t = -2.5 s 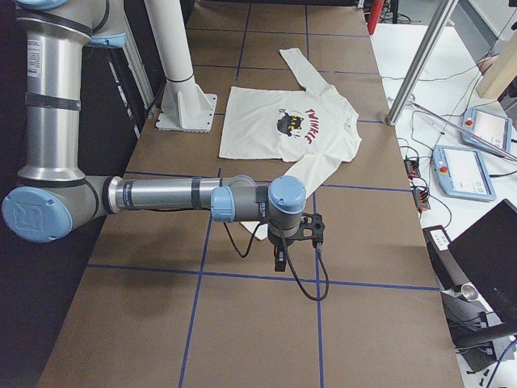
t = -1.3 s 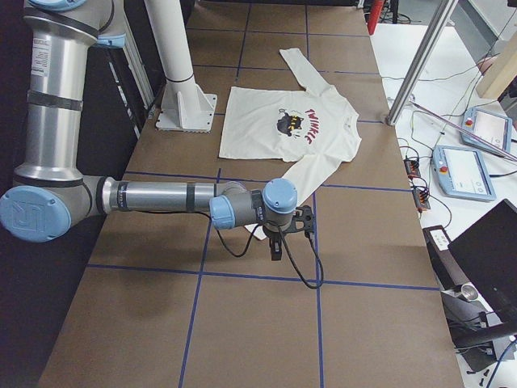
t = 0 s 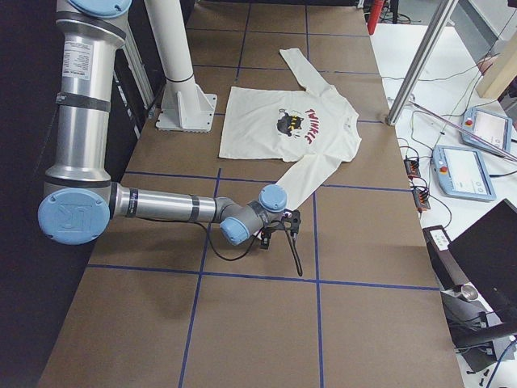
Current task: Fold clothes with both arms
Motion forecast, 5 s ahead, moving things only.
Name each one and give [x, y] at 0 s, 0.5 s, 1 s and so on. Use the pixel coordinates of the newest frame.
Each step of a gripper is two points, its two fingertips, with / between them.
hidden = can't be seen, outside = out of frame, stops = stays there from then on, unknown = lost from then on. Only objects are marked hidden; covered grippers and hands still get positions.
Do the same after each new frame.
robot's left gripper: outside outside outside outside outside/[290, 0] outside/[291, 1] [292, 2]/[288, 4] [294, 14]/[290, 18] [293, 38]/[292, 45] [297, 47]/[296, 53] [295, 47]/[294, 53]
robot's right gripper: [267, 225]/[265, 244] [263, 232]/[262, 239] [264, 220]/[264, 220] [292, 153]/[292, 153] [309, 94]/[309, 94] [301, 80]/[301, 80] [297, 75]/[297, 77] [299, 65]/[298, 79] [306, 95]/[303, 111] [306, 117]/[303, 134] [306, 119]/[302, 136]

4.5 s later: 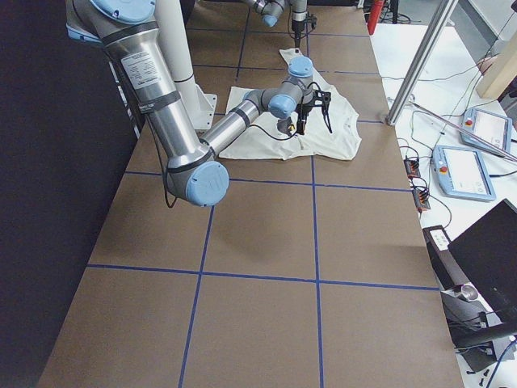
robot's left gripper: [297, 47]/[296, 53] [295, 47]/[294, 53] [294, 50]/[294, 52] [297, 43]/[297, 43] [295, 73]/[295, 73] [308, 116]/[308, 116] [302, 138]/[302, 138] [300, 135]/[301, 137] [306, 101]/[309, 105] [301, 66]/[302, 69] [301, 61]/[302, 64]
robot's right gripper: [306, 117]/[303, 134] [306, 119]/[302, 136] [305, 120]/[302, 137] [305, 119]/[302, 136] [307, 138]/[303, 157] [310, 179]/[310, 200] [304, 195]/[305, 218] [298, 189]/[299, 212] [285, 166]/[282, 186] [257, 140]/[250, 156] [239, 136]/[230, 150]

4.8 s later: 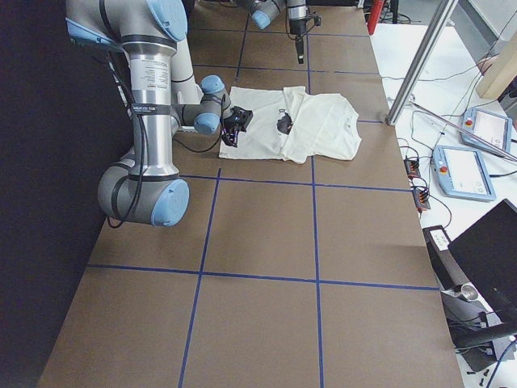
robot's left gripper: [301, 62]/[302, 65] [302, 61]/[303, 64] [301, 61]/[303, 63] [301, 61]/[302, 64] [301, 61]/[303, 64] [301, 61]/[303, 64] [275, 66]/[277, 70] [247, 75]/[249, 81] [234, 82]/[236, 88] stops
robot's right gripper: [245, 133]/[237, 147] [235, 143]/[226, 155] [228, 149]/[220, 159] [225, 154]/[218, 161] [222, 156]/[218, 161] [220, 156]/[219, 156] [222, 152]/[222, 152] stops

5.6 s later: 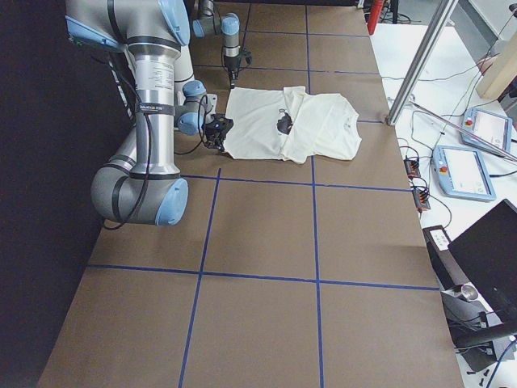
white long-sleeve shirt: [290, 124] [294, 125] [298, 126] [303, 126] [307, 126] [311, 127] [316, 127] stops
robot's left gripper: [233, 88]/[233, 88] [231, 78]/[231, 78] [238, 73]/[238, 73] [283, 75]/[283, 75] [313, 75]/[313, 75] [327, 82]/[327, 82] [330, 84]/[330, 84] [329, 83]/[332, 84] [326, 80]/[329, 81] stops
robot's right gripper: [223, 151]/[223, 151] [214, 144]/[214, 144] [225, 135]/[225, 135] [273, 132]/[273, 132] [320, 145]/[320, 145] [339, 149]/[339, 149] [343, 154]/[343, 154] [336, 144]/[332, 151] [299, 137]/[289, 151] [292, 145]/[282, 157] [292, 154]/[284, 163]

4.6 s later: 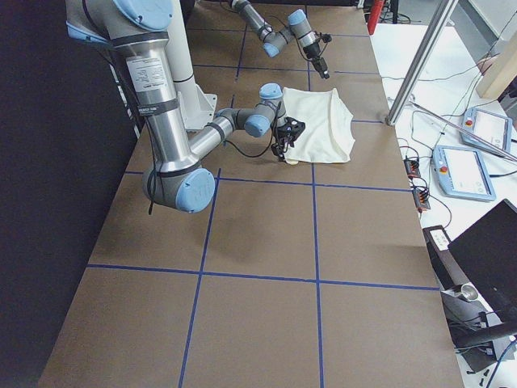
white long-sleeve shirt: [317, 127] [317, 127] [297, 132] [275, 137] [262, 140] [249, 142] [249, 142] [249, 142] [252, 140] [262, 134] [274, 131]
robot's left gripper: [324, 78]/[328, 79] [324, 78]/[327, 78] [324, 77]/[327, 78] [324, 77]/[328, 78] [313, 81]/[318, 80] [282, 93]/[288, 95] [271, 99]/[276, 102] [272, 102]/[274, 103] [272, 102]/[272, 102] [295, 87]/[295, 87] [332, 93]/[332, 93]
robot's right gripper: [292, 148]/[283, 159] [291, 155]/[284, 162] [283, 156]/[283, 156] [231, 131]/[231, 131] [203, 121]/[201, 125] [247, 114]/[236, 130] [265, 117]/[253, 134] [266, 119]/[254, 135] [267, 120]/[255, 136] [268, 119]/[256, 136] [272, 113]/[261, 130]

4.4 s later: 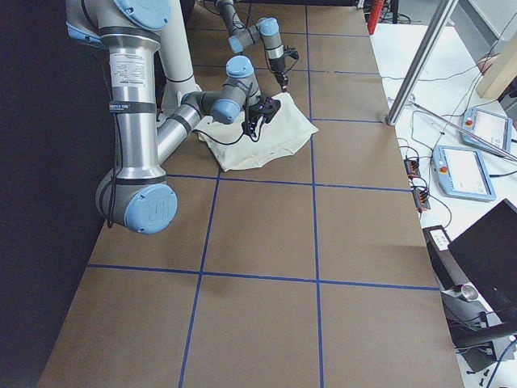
white long-sleeve shirt: [258, 135] [271, 132] [283, 128] [295, 125] stops
robot's left gripper: [285, 92]/[285, 92] [323, 89]/[323, 89] [337, 94]/[338, 94] [318, 76]/[322, 77] [316, 73]/[320, 74] [316, 73]/[320, 75] [316, 73]/[320, 75] [316, 74]/[320, 75] [315, 73]/[319, 74] [286, 78]/[291, 80] [254, 91]/[259, 95]
robot's right gripper: [268, 120]/[256, 136] [270, 116]/[259, 132] [274, 109]/[263, 125] [264, 119]/[255, 132] [256, 128]/[248, 139] [253, 131]/[245, 140] [252, 133]/[246, 141] [250, 136]/[247, 139] [249, 135]/[249, 135] [249, 130]/[248, 131] [249, 129]/[248, 130]

